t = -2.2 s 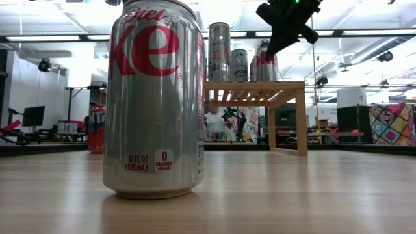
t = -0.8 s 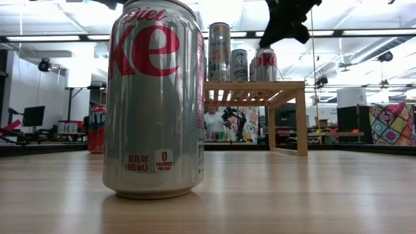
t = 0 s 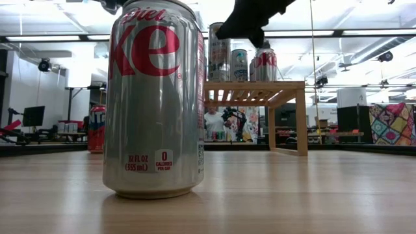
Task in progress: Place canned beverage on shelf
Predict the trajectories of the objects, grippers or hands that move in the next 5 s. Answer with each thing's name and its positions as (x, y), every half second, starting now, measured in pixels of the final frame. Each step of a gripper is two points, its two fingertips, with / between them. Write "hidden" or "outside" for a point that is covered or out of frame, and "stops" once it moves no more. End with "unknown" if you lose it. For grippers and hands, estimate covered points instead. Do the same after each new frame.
robot's left gripper: outside outside outside (98, 12)/(98, 12) outside (37, 16)/(37, 16) outside outside outside outside outside

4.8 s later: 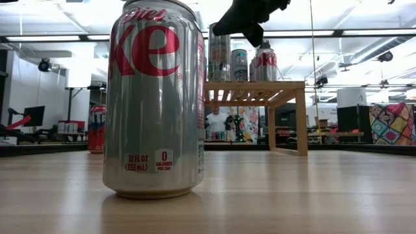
robot's right gripper: (215, 32)/(215, 32) (215, 32)/(215, 32) (215, 31)/(215, 31) (215, 30)/(215, 30) (213, 40)/(213, 40) (213, 42)/(213, 42) (213, 42)/(213, 42) (213, 42)/(213, 42) (219, 32)/(219, 32) (250, 23)/(250, 23) (270, 37)/(270, 37)

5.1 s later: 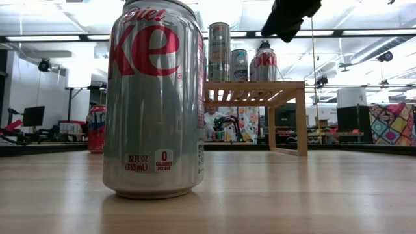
tall silver and blue Celsius can: hidden hidden hidden hidden hidden hidden (208, 37) (232, 31) (255, 26) (248, 44) (246, 45)
robot's left gripper: outside (143, 19)/(142, 14) (156, 25)/(155, 21) (166, 17)/(165, 10) (169, 15)/(168, 7) (171, 14)/(168, 5) outside outside outside (158, 2)/outside (158, 2)/outside
robot's right gripper: (264, 33)/(264, 33) (234, 23)/(234, 23) (217, 21)/(218, 28) (190, 16)/(198, 29) (173, 27)/(184, 37) (177, 31)/(185, 37) (196, 26)/(202, 33) outside/(233, 10) (249, 19)/(255, 28) (241, 37)/(248, 44) (239, 38)/(247, 44)

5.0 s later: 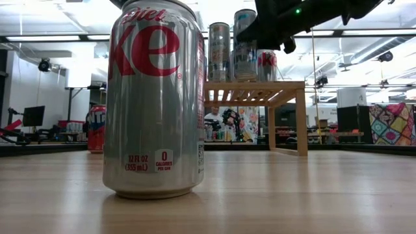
robot's left gripper: (158, 2)/outside (161, 3)/outside (168, 5)/outside outside outside outside outside outside outside outside outside
robot's right gripper: (239, 38)/(247, 44) (242, 45)/(250, 51) (242, 46)/(250, 52) (242, 46)/(251, 52) (241, 46)/(252, 53) (240, 45)/(252, 53) (239, 39)/(250, 47) (235, 21)/(247, 31) outside/(247, 6) (255, 3)/(262, 12) (267, 27)/(268, 28)

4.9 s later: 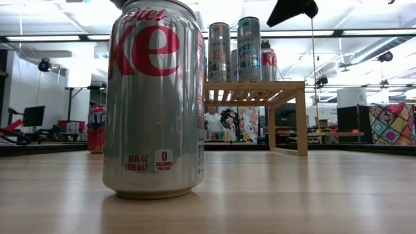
robot's right gripper: (267, 25)/(268, 26) (260, 31)/(260, 31) (259, 34)/(259, 34) (256, 30)/(256, 30) (259, 27)/(259, 27) (252, 22)/(252, 22) outside (240, 2)/(240, 2) (238, 18)/(238, 18) (243, 23)/(243, 23) (241, 19)/(241, 19)

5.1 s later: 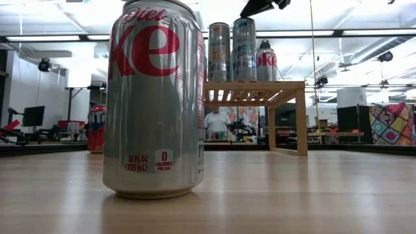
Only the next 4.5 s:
robot's right gripper: (241, 17)/(241, 17) (240, 3)/(240, 3) (238, 16)/(238, 16) (238, 37)/(238, 37) (234, 41)/(234, 41) (234, 43)/(234, 43) (235, 49)/(235, 49) (233, 48)/(233, 48) (233, 46)/(233, 46) (236, 31)/(236, 31)

